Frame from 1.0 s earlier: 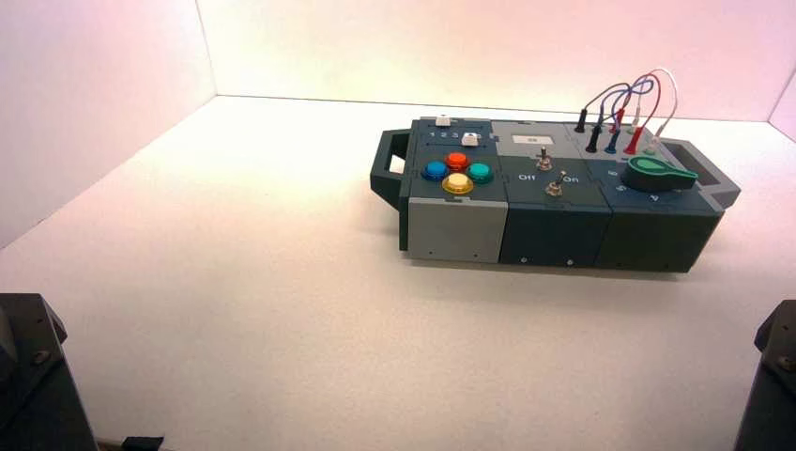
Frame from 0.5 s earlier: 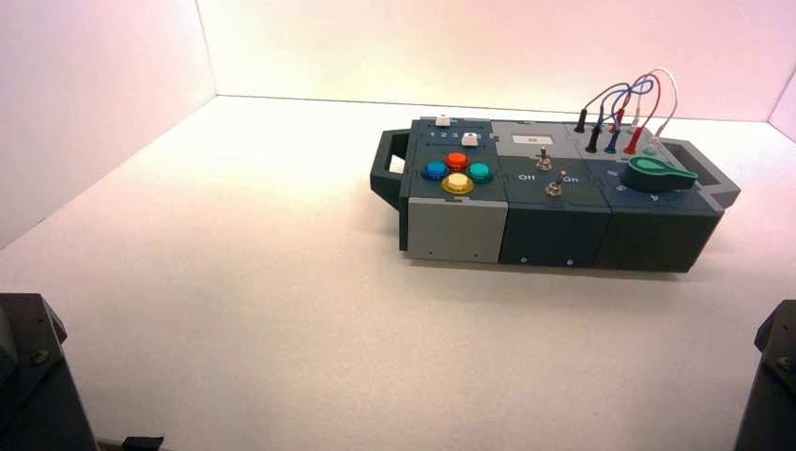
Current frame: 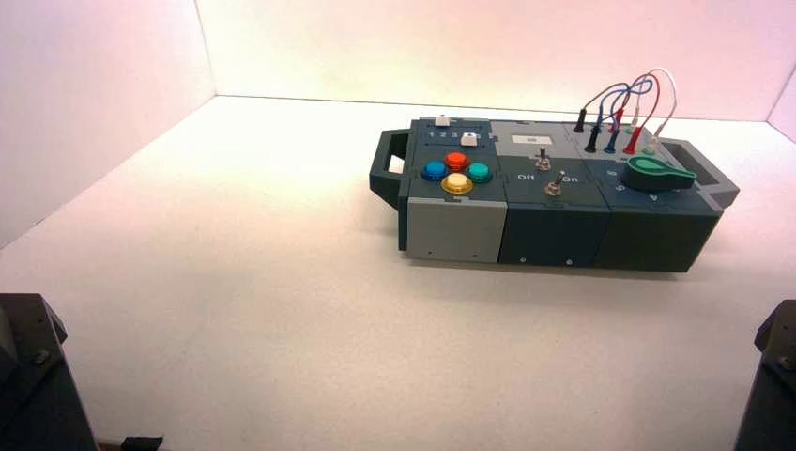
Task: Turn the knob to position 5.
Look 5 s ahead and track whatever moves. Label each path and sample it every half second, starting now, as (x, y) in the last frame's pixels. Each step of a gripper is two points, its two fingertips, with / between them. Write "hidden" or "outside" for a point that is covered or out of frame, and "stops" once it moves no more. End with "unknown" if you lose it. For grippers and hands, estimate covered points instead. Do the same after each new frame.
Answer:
robot's right gripper: outside (714, 38)/(714, 38) (756, 68)/(756, 68) (729, 116)/(729, 116) (716, 133)/(717, 133) (705, 151)/(705, 151) (698, 160)/(698, 160) (692, 164)/(693, 164) (691, 167)/(691, 167) (691, 168)/(691, 168) (685, 174)/(685, 174)

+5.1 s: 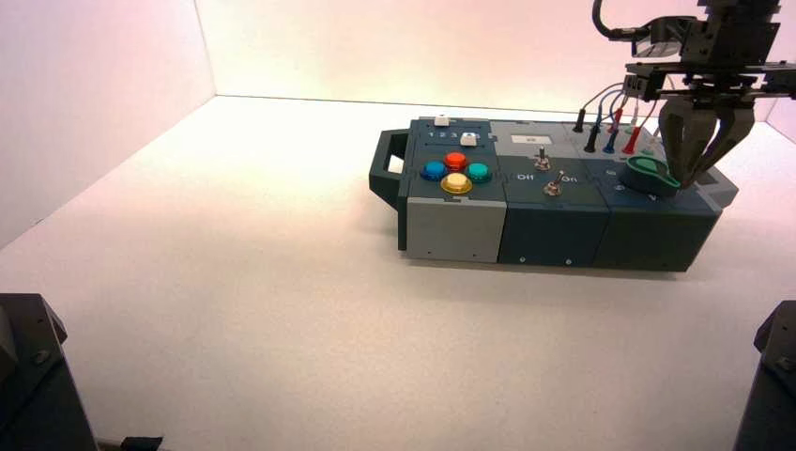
robot's right gripper: (685, 174)/(685, 174) (682, 177)/(682, 177) (679, 178)/(679, 178) (683, 170)/(684, 170) (678, 175)/(679, 175) (672, 181)/(673, 181) (650, 183)/(650, 183) (650, 183)/(650, 183) (645, 176)/(645, 176) stops

